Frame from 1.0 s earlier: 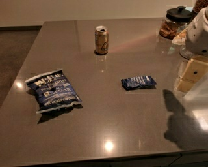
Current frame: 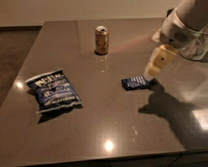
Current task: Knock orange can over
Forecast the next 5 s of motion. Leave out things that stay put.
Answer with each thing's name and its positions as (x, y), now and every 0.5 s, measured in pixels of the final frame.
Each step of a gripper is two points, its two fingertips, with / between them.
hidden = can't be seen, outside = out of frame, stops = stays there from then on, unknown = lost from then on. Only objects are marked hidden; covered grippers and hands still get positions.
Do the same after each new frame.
orange soda can: (102, 40) (102, 40) (102, 40) (102, 40) (102, 40) (102, 40) (104, 37) (106, 35) (110, 36) (115, 41) (117, 42)
robot gripper: (147, 78)/(153, 38) (126, 61)/(138, 31) (108, 51)/(123, 27) (96, 47)/(112, 26) (92, 45)/(108, 27) (95, 43)/(104, 33) (99, 40)/(104, 34) (102, 38)/(106, 32) (107, 39)/(110, 33) (112, 44)/(114, 37) (115, 46)/(116, 39)

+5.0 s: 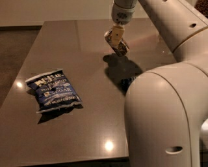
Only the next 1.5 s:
orange soda can: (117, 42) (117, 44) (113, 48) (109, 52)
robot gripper: (115, 46)/(116, 39) (115, 49)/(117, 42) (116, 54)/(116, 42) (115, 57)/(116, 41)

